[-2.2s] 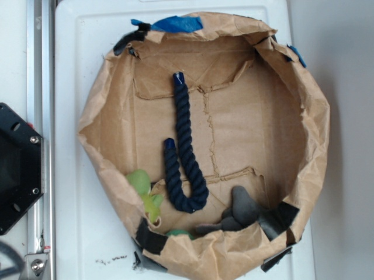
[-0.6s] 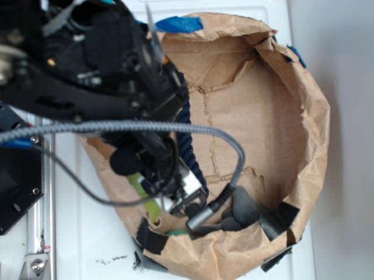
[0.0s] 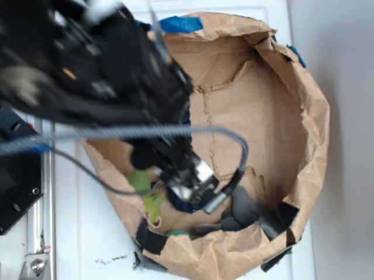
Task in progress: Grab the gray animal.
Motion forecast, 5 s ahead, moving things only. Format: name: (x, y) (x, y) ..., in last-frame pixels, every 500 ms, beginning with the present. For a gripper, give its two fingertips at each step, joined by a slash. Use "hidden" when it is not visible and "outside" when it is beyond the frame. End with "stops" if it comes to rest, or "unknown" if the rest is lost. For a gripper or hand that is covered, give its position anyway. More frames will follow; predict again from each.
robot's right gripper: (155, 136)/(196, 188) (183, 140)/(224, 182) (216, 140)/(259, 178) (211, 163)/(250, 204) (215, 183)/(253, 224) (231, 191)/(268, 232) (236, 200)/(271, 239) (244, 205)/(267, 229) (248, 206)/(262, 222) (247, 186)/(258, 198) (236, 163)/(247, 175)

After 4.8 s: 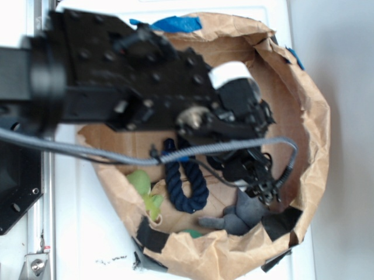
robot's right gripper: (241, 166)/(251, 177) (229, 163)/(246, 182) (217, 175)/(249, 214) (227, 194)/(264, 238) (230, 206)/(266, 249) (236, 213)/(270, 254) (245, 221)/(267, 247) (244, 221)/(264, 245) (244, 189)/(259, 207) (233, 160)/(244, 174) (220, 165)/(244, 199)

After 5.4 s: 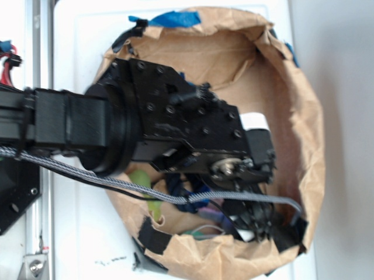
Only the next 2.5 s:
gray plush elephant: (240, 212) (238, 214) (239, 217) (239, 217) (234, 175) (228, 123)
robot's right gripper: (217, 186)/(247, 232) (221, 207)/(252, 256) (224, 220)/(252, 269) (228, 224)/(251, 261) (230, 203)/(251, 236) (227, 116)/(253, 154)

